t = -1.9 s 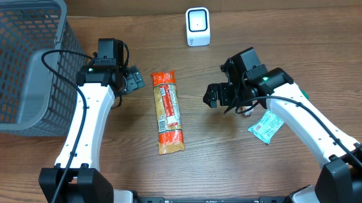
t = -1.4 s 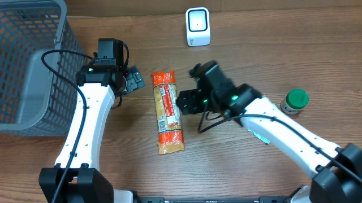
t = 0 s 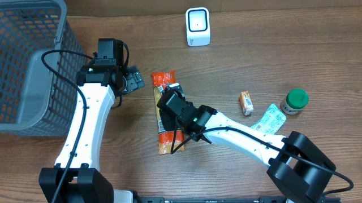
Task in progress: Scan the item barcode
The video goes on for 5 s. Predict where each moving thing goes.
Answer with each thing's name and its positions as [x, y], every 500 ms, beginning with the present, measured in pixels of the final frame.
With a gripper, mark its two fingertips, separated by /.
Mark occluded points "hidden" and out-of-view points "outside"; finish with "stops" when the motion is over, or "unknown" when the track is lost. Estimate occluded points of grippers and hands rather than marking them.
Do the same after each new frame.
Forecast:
thin red stick packet: [168, 105] [168, 105] [168, 105] [173, 106] [174, 114] [172, 127] [171, 132] stops
robot's right gripper: [163, 116]/[177, 112] [167, 118]/[179, 114] [170, 119]/[177, 117] [175, 119]/[175, 118] [187, 129]/[187, 129] [184, 145]/[184, 144] [182, 145]/[185, 138] [182, 142]/[193, 125] [182, 140]/[193, 124] [183, 144]/[191, 133] [183, 146]/[189, 139]

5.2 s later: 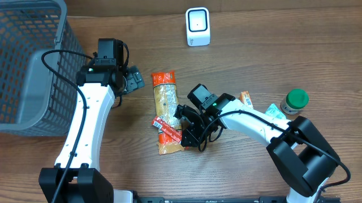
thin red stick packet: [171, 132] [171, 132] [171, 133] [171, 131] [175, 126] [180, 121] [183, 116] [184, 113] [176, 113] [173, 117] [172, 117]
robot's right gripper: [183, 146]/[189, 140] [184, 145]/[189, 140] [185, 143]/[187, 141] [184, 144]/[189, 140] [188, 141]/[188, 141] [191, 134]/[191, 134] [194, 128]/[194, 128] [194, 122]/[194, 122] [183, 127]/[183, 127] [176, 132]/[176, 132] [177, 138]/[180, 132]

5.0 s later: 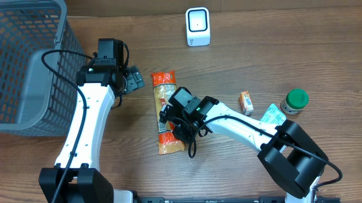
thin red stick packet: [172, 117] [170, 116] [169, 113] [170, 110] [177, 106] [176, 107] hidden [184, 112] [188, 116] stops
robot's right gripper: [177, 138]/[180, 132] [176, 136]/[178, 131] [176, 133]/[178, 129] [177, 130]/[181, 126] [180, 128]/[180, 128] [172, 125]/[172, 125] [162, 127]/[162, 127] [166, 117]/[189, 113] [176, 107]/[191, 115] [180, 111]/[191, 121] [179, 119]/[190, 128]

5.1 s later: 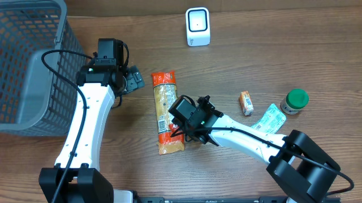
thin red stick packet: [188, 119] [189, 118] [192, 101] [204, 80] [197, 47] [196, 48] [201, 33] [198, 28] stops
robot's right gripper: [179, 119]/[190, 128] [186, 125]/[186, 125] [189, 114]/[189, 114] [208, 92]/[208, 92] [200, 57]/[200, 57] [197, 56]/[197, 56] [201, 39]/[201, 39] [198, 31]/[198, 31] [195, 36]/[195, 36] stops

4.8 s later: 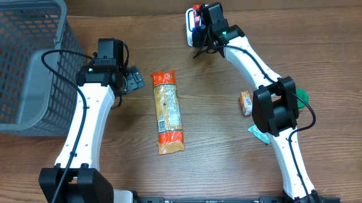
thin red stick packet: [197, 26] [198, 30] [209, 38] [247, 44] [261, 68] [258, 96] [256, 102] stops
robot's right gripper: [197, 34]/[197, 34] [198, 38]/[198, 38] [204, 43]/[204, 43] [244, 43]/[244, 43] [263, 82]/[263, 82] [264, 101]/[271, 101] [252, 102]/[279, 101] [190, 87]/[216, 83] [169, 106]/[193, 101] [171, 108]/[189, 104] [179, 108]/[191, 105]

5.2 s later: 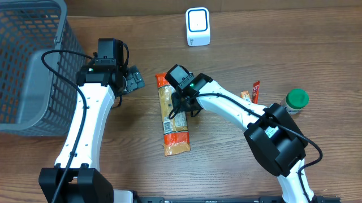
spaghetti pack with orange ends: [173, 113] [173, 113] [171, 115] [170, 116] [172, 116] [187, 115] [196, 112] [197, 110] [194, 90] [192, 65] [189, 45]
robot's right gripper: [177, 107]/[193, 104] [172, 106]/[191, 102] [170, 113]/[185, 109] [173, 114]/[177, 113] [175, 115]/[178, 114] [189, 109]/[190, 109] [194, 108]/[194, 108] [194, 107]/[194, 107] [196, 103]/[196, 103] [190, 76]/[190, 76] [189, 42]/[189, 42]

